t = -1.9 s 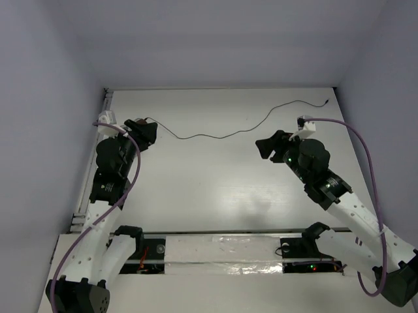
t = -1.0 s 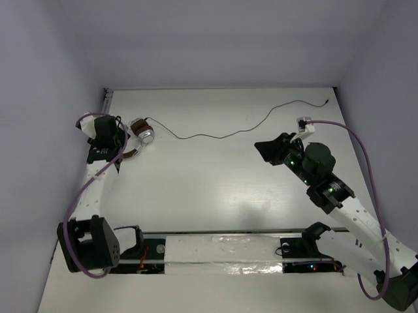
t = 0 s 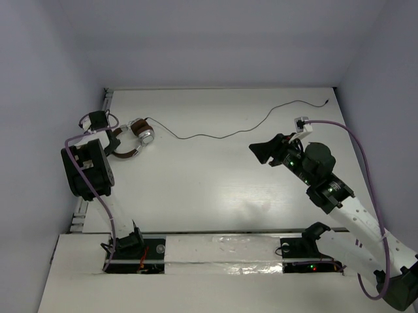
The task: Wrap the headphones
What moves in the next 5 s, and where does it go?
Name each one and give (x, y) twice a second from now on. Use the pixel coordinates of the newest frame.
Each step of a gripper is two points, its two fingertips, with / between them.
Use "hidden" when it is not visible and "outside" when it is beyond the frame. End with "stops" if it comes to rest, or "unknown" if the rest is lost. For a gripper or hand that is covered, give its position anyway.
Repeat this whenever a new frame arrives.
brown and silver wired headphones: (133, 137) (147, 122) (165, 84) (175, 74) (177, 68) (175, 66) (174, 83) (182, 103) (204, 117) (210, 136) (214, 148)
robot's left gripper: (110, 153)/(115, 149) (121, 143)/(122, 142) (140, 83)/(142, 82) (150, 77)/(151, 76) (150, 62)/(152, 62) (150, 55)/(151, 55) (159, 101)/(160, 100) (159, 115)/(160, 114) (180, 126)/(181, 125) (188, 144)/(189, 144) (187, 149)/(188, 148)
robot's right gripper: (250, 145)/(258, 144) (250, 144)/(250, 144) (241, 143)/(249, 141) (229, 134)/(242, 128) (227, 134)/(237, 130) (230, 137)/(230, 137) (223, 166)/(223, 166) (200, 184)/(200, 184) (194, 187)/(194, 187) (197, 157)/(197, 157) (224, 130)/(224, 130)

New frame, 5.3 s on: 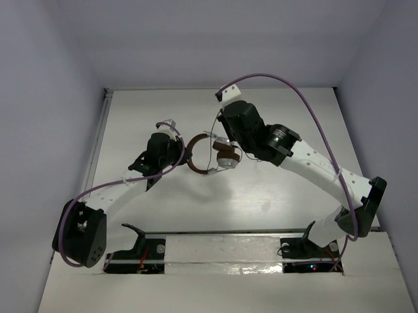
brown and silver wired headphones: (216, 154) (222, 161) (224, 164) (222, 159) (221, 153) (223, 143) (219, 121) (213, 102) (201, 91) (178, 72) (166, 82)
robot's left gripper: (190, 154)/(191, 153) (199, 156)/(200, 156) (207, 157)/(208, 157) (199, 148)/(200, 149) (196, 146)/(198, 146) (198, 137)/(199, 137) (190, 108)/(191, 108) (182, 91)/(184, 91) (177, 87)/(179, 87) (154, 79)/(155, 78) (142, 96)/(143, 94)
robot's right gripper: (231, 121)/(231, 121) (242, 110)/(242, 110) (229, 111)/(229, 111) (235, 124)/(235, 124) (234, 129)/(234, 129) (226, 137)/(226, 137) (212, 151)/(215, 150) (212, 159)/(215, 158) (211, 154)/(211, 154) (202, 176)/(202, 176) (200, 196)/(200, 196)

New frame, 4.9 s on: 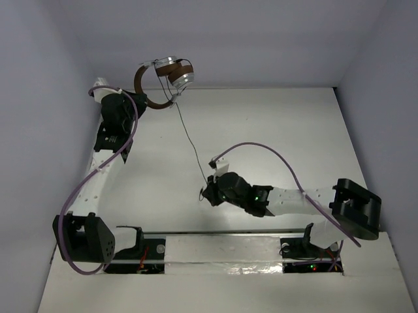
brown and silver wired headphones: (167, 80) (170, 97) (194, 118) (212, 141) (218, 158) (224, 168) (228, 169) (227, 164) (222, 153) (226, 136) (225, 127)
robot's left gripper: (144, 95)/(145, 94) (142, 115)/(143, 114) (167, 126)/(169, 125) (183, 144)/(184, 144) (185, 153)/(187, 153) (196, 161)/(198, 161) (202, 159)/(204, 159) (198, 152)/(199, 152) (194, 141)/(195, 142) (199, 131)/(201, 131) (200, 123)/(201, 123)
robot's right gripper: (202, 192)/(202, 192) (198, 196)/(198, 196) (204, 170)/(204, 170) (218, 152)/(218, 152) (232, 136)/(232, 136) (239, 127)/(239, 127) (244, 133)/(244, 133) (243, 136)/(243, 136) (233, 144)/(233, 144) (234, 141)/(234, 141) (227, 143)/(227, 143)

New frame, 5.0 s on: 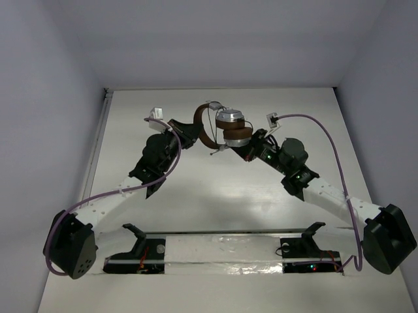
brown and silver wired headphones: (225, 127) (225, 132) (214, 117) (222, 122) (234, 116) (245, 133) (245, 137) (234, 130) (237, 124) (238, 131) (238, 131)
robot's left gripper: (200, 123)/(201, 123) (202, 128)/(203, 127) (195, 125)/(196, 124) (198, 134)/(199, 133) (206, 121)/(208, 121) (212, 126)/(214, 126) (220, 136)/(222, 136) (209, 129)/(210, 129) (213, 128)/(215, 127) (213, 133)/(217, 132) (201, 134)/(213, 129)
robot's right gripper: (227, 143)/(227, 143) (225, 160)/(225, 160) (224, 170)/(224, 170) (238, 167)/(239, 167) (260, 153)/(260, 153) (272, 154)/(272, 154) (278, 154)/(278, 154) (275, 155)/(277, 155) (265, 155)/(270, 156) (261, 154)/(263, 155) (260, 146)/(268, 147)

